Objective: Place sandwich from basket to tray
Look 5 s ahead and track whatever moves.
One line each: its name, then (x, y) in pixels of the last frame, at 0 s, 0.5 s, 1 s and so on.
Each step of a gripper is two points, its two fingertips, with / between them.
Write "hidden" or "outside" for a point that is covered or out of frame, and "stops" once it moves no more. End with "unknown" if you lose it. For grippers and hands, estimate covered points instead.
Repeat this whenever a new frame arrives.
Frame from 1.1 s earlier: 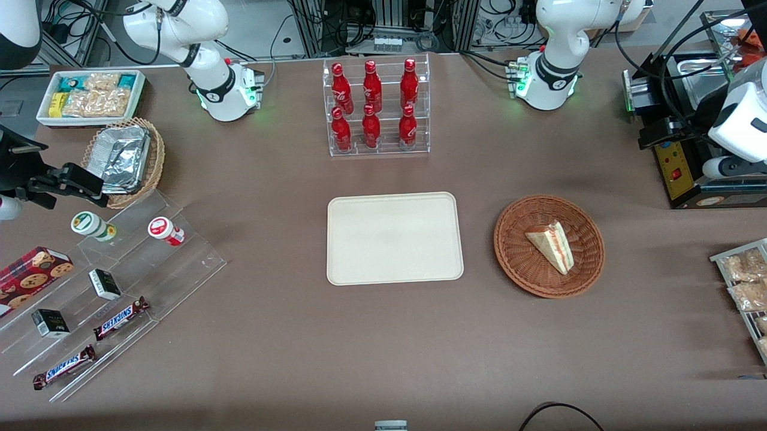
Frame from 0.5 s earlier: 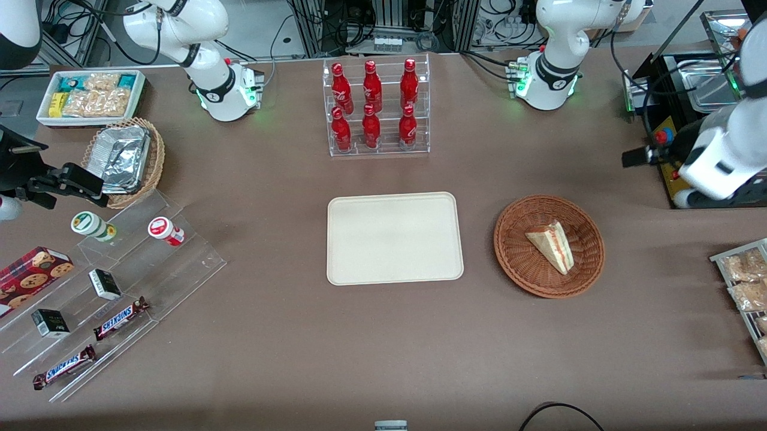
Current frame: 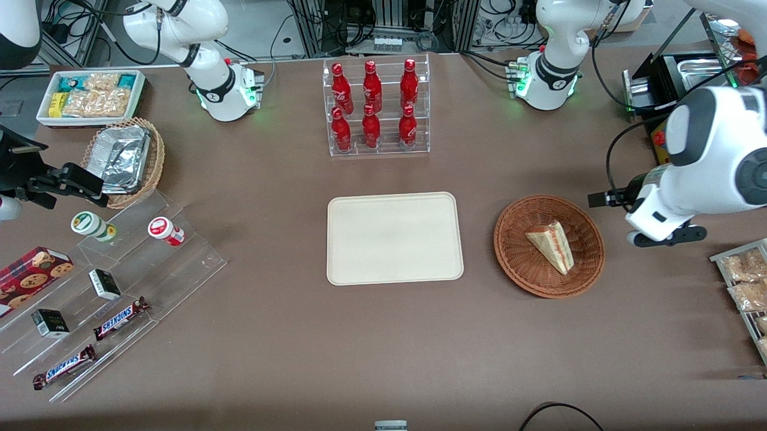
wrapped triangular sandwich: (552, 245) (552, 245) (552, 245) (552, 245) (552, 245) (553, 245) (543, 244) (500, 243) (447, 243) (413, 242) (400, 241)
gripper: (593, 202)/(633, 196) (567, 224)/(603, 215) (549, 238)/(577, 221) (543, 241)/(566, 219) (538, 247)/(559, 227) (543, 243)/(552, 234) (547, 233)/(551, 229) (496, 231)/(501, 229) (440, 228)/(445, 227) (410, 229)/(415, 228) (394, 229)/(399, 227)

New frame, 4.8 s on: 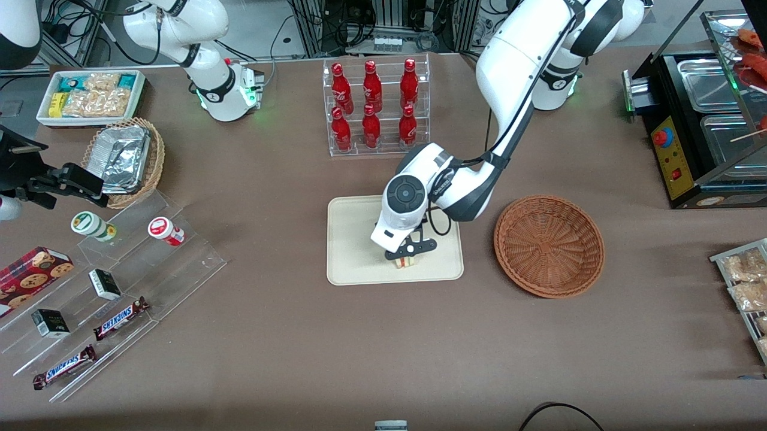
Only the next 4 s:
gripper: (398, 230)/(403, 229) (392, 227)/(397, 226) (385, 230)/(404, 224) (378, 226)/(411, 217) (419, 213)/(456, 202) (503, 216)/(543, 211) (566, 189)/(608, 187) (603, 175)/(648, 173) (645, 127)/(694, 124)

